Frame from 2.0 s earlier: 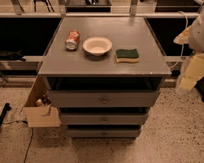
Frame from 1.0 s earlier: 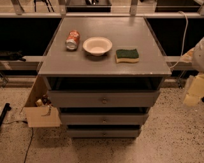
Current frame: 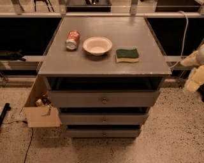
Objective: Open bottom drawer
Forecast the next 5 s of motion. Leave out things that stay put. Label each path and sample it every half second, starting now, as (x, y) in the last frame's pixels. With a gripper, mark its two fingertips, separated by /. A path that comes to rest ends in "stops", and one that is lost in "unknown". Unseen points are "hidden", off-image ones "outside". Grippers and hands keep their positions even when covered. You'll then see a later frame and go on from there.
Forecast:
robot gripper with yellow fingers: (187, 93)/(181, 64) (183, 94)/(178, 66) (182, 99)/(177, 69) (185, 121)/(175, 87) (182, 132)/(170, 98) (177, 135)/(172, 107) (166, 140)/(168, 120) (160, 144)/(166, 126) (159, 145)/(166, 128) (148, 148)/(157, 133) (142, 148)/(151, 137)

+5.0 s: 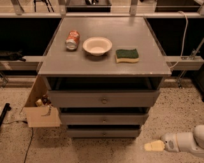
robot gripper with yellow fingers: (142, 148)/(151, 137) (139, 151)/(151, 138) (135, 151)/(148, 138) (129, 150)/(144, 138) (125, 148)/(140, 136) (122, 146)/(137, 134) (119, 144)/(134, 132) (116, 145)/(132, 134) (116, 146)/(131, 136) (115, 146)/(131, 136) (113, 145)/(129, 135)

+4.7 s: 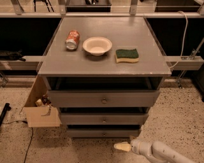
robot gripper with yellow fingers: (114, 146)/(130, 136) (113, 144)/(129, 134) (112, 142)/(128, 132) (111, 139)/(127, 129) (110, 137)/(126, 127) (109, 134)/(126, 125) (109, 133)/(126, 124) (108, 134)/(125, 124) (111, 132)/(123, 125) (114, 129)/(119, 126) (115, 128)/(118, 126)

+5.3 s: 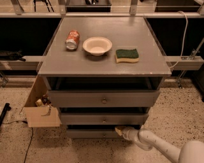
robot gripper with yellow fingers: (115, 128)/(117, 126) (116, 129)/(119, 128) (120, 132)/(122, 131) (128, 141)/(129, 139) (126, 145)/(127, 143) (118, 143)/(128, 138) (113, 145)/(131, 136) (113, 145)/(131, 133) (113, 146)/(131, 131) (114, 147)/(131, 130) (114, 145)/(130, 128)

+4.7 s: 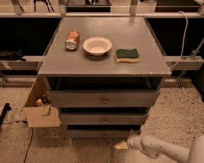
robot gripper with yellow fingers: (114, 147)/(131, 130) (113, 144)/(130, 128) (113, 141)/(128, 126) (112, 139)/(127, 125) (113, 137)/(126, 125) (114, 135)/(125, 125) (116, 134)/(124, 125) (118, 133)/(123, 127) (126, 140)/(128, 138) (124, 141)/(126, 139) (121, 138)/(124, 136)

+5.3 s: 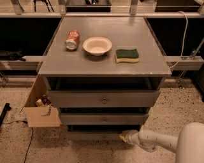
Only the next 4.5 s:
robot gripper with yellow fingers: (119, 135)/(123, 132) (114, 142)/(132, 127) (114, 142)/(132, 127) (114, 142)/(133, 128) (113, 141)/(133, 129) (114, 141)/(132, 129) (116, 139)/(129, 130) (119, 136)/(127, 131) (119, 135)/(124, 131) (119, 134)/(121, 132)

